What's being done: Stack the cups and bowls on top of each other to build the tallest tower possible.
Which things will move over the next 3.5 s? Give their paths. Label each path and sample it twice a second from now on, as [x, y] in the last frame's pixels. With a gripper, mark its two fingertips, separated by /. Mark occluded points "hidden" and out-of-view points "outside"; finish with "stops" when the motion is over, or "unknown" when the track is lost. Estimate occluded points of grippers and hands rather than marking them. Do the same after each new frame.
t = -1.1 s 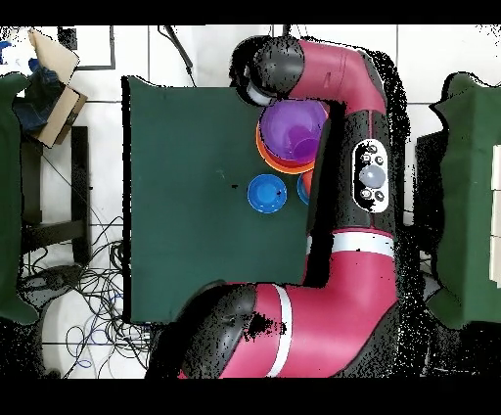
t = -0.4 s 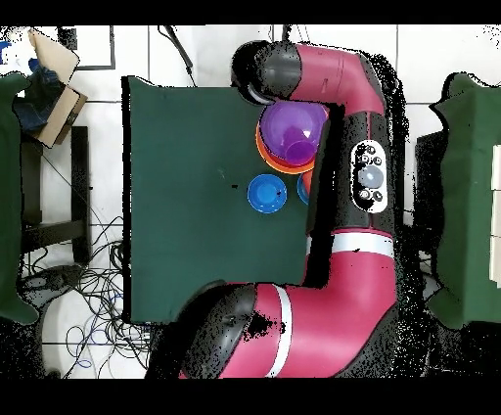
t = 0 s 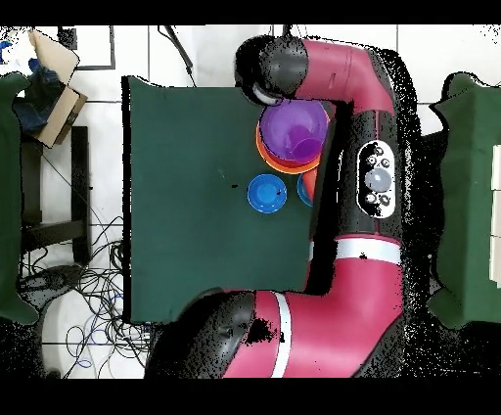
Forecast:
gripper: [268, 68]/[283, 78] [282, 75]/[299, 85] [288, 88]/[303, 99] [279, 103]/[294, 113] [280, 109]/[295, 118] [286, 113]/[301, 122] [290, 115]/[304, 124] [288, 119]/[302, 128]

